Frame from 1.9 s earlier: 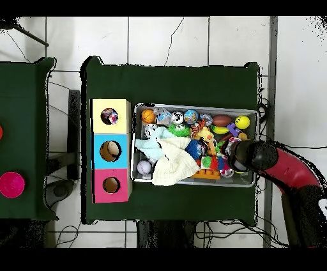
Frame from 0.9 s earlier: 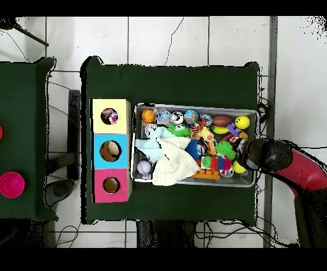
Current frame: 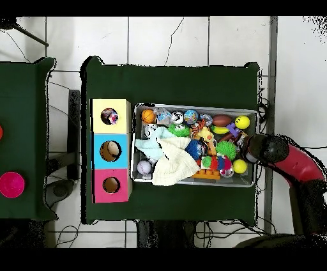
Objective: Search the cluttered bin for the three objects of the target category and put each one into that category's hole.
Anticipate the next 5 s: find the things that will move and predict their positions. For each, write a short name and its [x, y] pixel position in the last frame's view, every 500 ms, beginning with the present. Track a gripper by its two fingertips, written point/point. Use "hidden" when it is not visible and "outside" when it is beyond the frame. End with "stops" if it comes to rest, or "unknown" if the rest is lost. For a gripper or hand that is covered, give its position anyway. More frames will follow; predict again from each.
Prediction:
tan plush toy: [242, 140] [244, 139] [242, 140] [232, 143] hidden hidden hidden hidden hidden hidden hidden
gripper: [237, 139]/[244, 144] [243, 139]/[243, 140] [243, 141]/[243, 141] [234, 147]/[235, 147] [222, 151]/[222, 152] [217, 155]/[217, 155] [209, 155]/[209, 155] [191, 159]/[191, 159] [185, 165]/[186, 165] [174, 174]/[174, 175] [163, 182]/[163, 182]

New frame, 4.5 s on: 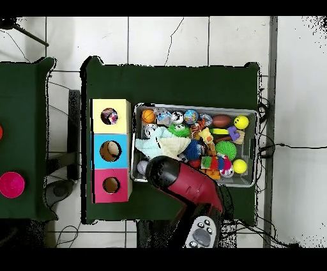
gripper: [177, 172]/[177, 172] [163, 182]/[163, 182] [168, 172]/[168, 173] [159, 157]/[159, 158] [144, 148]/[143, 149] [142, 146]/[142, 146] [136, 147]/[136, 147] [133, 149]/[133, 150] [135, 161]/[135, 161] [132, 183]/[132, 184] [126, 186]/[126, 186]

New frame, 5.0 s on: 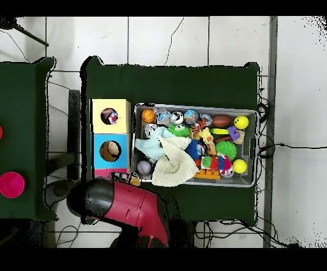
tan plush toy: [134, 182] [127, 184] [120, 184] [118, 190] hidden hidden hidden hidden hidden hidden hidden
gripper: [126, 186]/[126, 186] [121, 186]/[121, 187] [113, 188]/[113, 188] [111, 191]/[111, 191] [115, 213]/[116, 213] [124, 212]/[124, 212] [123, 210]/[123, 211] [114, 210]/[114, 211] [108, 210]/[108, 210] [107, 206]/[107, 206] [107, 204]/[107, 205]

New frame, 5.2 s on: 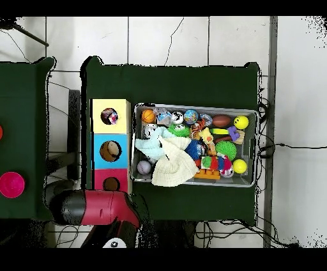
gripper: [107, 204]/[107, 205] [107, 204]/[107, 204] [105, 199]/[105, 200] [106, 198]/[106, 199] [106, 198]/[106, 198] [106, 197]/[107, 197] [107, 191]/[107, 191] [108, 186]/[108, 186] [107, 177]/[108, 188] [108, 175]/[109, 185] [107, 174]/[108, 185]

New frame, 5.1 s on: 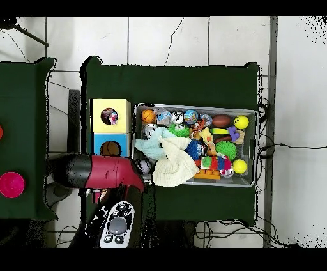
tan plush toy: [105, 194] [103, 201] hidden hidden hidden hidden hidden hidden hidden hidden hidden
gripper: [107, 174]/[108, 185] [104, 171]/[105, 183] [120, 174]/[120, 179] [126, 180]/[126, 180] [121, 184]/[121, 186] [119, 180]/[121, 192] [117, 181]/[119, 192] [106, 182]/[109, 193] [99, 185]/[103, 195] [107, 180]/[109, 187] [109, 184]/[109, 184]

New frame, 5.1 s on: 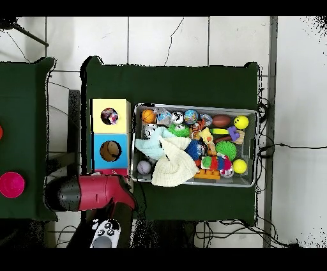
gripper: [109, 184]/[109, 184] [109, 182]/[109, 182] [103, 186]/[103, 186] [101, 185]/[101, 185] [120, 170]/[120, 170] [125, 159]/[125, 159] [119, 148]/[119, 148] [117, 141]/[117, 141] [120, 135]/[120, 135] [121, 131]/[121, 131] [121, 131]/[121, 131]

